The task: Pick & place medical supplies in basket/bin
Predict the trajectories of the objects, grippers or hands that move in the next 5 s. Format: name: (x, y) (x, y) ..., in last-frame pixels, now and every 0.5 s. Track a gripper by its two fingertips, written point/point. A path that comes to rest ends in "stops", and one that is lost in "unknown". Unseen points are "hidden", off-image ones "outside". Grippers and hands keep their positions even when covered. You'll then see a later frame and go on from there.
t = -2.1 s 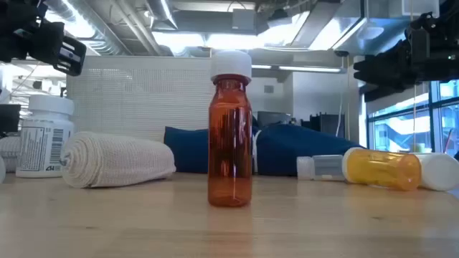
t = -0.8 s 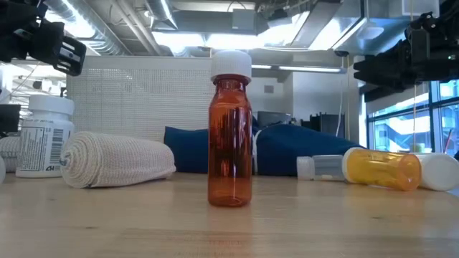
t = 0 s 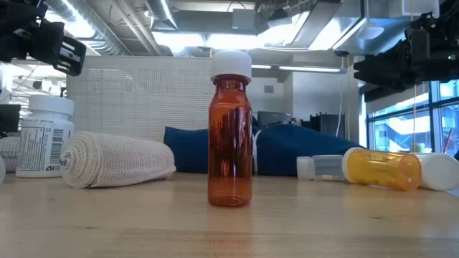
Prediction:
robot's left gripper: (63, 30)/(40, 17) (63, 30)/(40, 17) (63, 29)/(40, 17) (43, 19)/(12, 5) (17, 1)/outside (27, 8)/outside (71, 18)/(50, 10) outside outside outside outside

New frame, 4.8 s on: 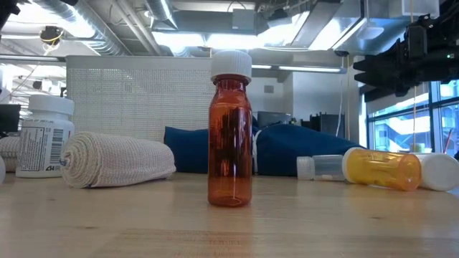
robot's left gripper: outside outside outside outside (125, 4)/outside (66, 51)/(42, 40) (47, 66)/(18, 56) (42, 119)/(14, 119) (38, 143)/(14, 151) (44, 147)/(21, 152) (42, 147)/(19, 151)

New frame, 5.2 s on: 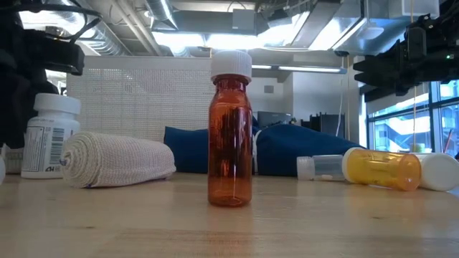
rolled white elastic bandage: (53, 155) (57, 155) (61, 155) (67, 150) (73, 143) (81, 119) hidden (173, 36) hidden hidden hidden
white pill bottle with barcode label: (52, 137) (57, 137) (62, 137) (70, 137) (78, 137) (85, 138) stops
robot's left gripper: (45, 147)/(22, 149) (50, 146)/(32, 143) (41, 159)/(36, 162) (32, 171)/(36, 172) (45, 168)/(51, 169) (49, 131)/(53, 129) (142, 4)/outside (161, 29)/(165, 27) (154, 83)/(154, 84) (136, 120)/(133, 122) (133, 129)/(127, 132)

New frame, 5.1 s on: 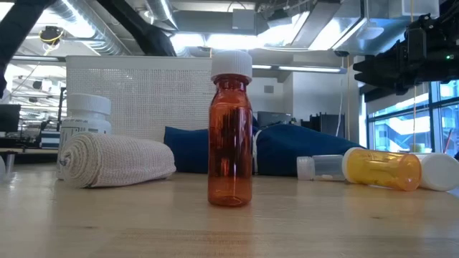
robot's left gripper: (133, 127)/(128, 131) (140, 117)/(134, 122) (146, 116)/(140, 121) (147, 118)/(143, 123) (146, 118)/(142, 124) (145, 101)/(141, 110) (175, 24)/(179, 12) outside (155, 38)/(161, 9) (110, 72)/(112, 36) (121, 86)/(136, 63)

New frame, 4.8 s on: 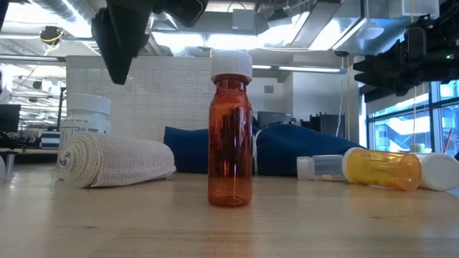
white pill bottle with barcode label: (85, 138) (85, 138) (85, 138) (82, 137) (80, 137) (81, 137) (88, 130) (173, 38) (203, 26) (205, 38) hidden
robot's left gripper: (122, 86)/(133, 62) (120, 91)/(140, 84) (92, 85)/(113, 87) (95, 86)/(119, 91) (75, 109)/(99, 117) (72, 118)/(94, 123) (79, 113)/(92, 115) (169, 12)/outside (194, 24)/(203, 14) (194, 96)/(201, 93) (191, 131)/(198, 131)

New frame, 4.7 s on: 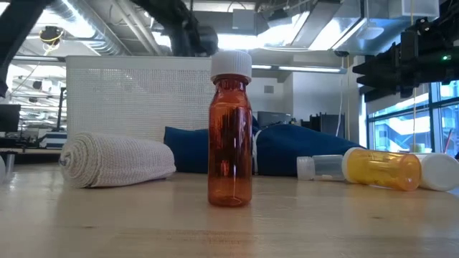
robot's left gripper: (192, 112)/(199, 112) (192, 134)/(199, 134) (197, 132)/(204, 133) (198, 132)/(205, 133) (199, 133)/(208, 133) (200, 132)/(209, 132) (203, 94)/(211, 91) (212, 20)/(216, 3) outside (213, 36)/outside (165, 84)/(187, 57)

